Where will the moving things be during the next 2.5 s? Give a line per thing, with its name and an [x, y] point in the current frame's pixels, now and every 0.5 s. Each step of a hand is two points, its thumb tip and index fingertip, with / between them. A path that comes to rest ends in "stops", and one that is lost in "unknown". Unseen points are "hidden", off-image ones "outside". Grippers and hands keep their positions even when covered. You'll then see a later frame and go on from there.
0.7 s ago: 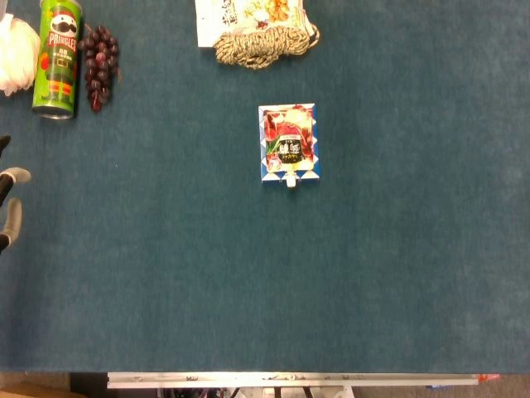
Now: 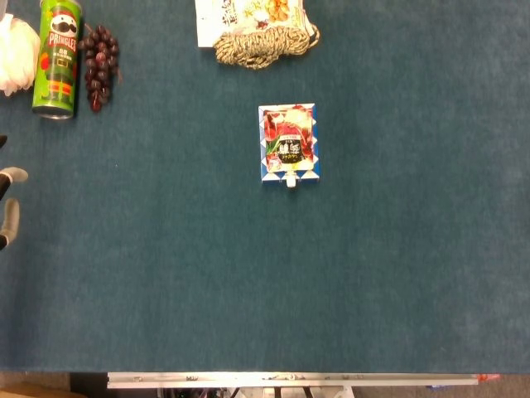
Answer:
right robot hand: outside outside outside outside [528, 191]/[524, 139] [475, 231]/[416, 190]

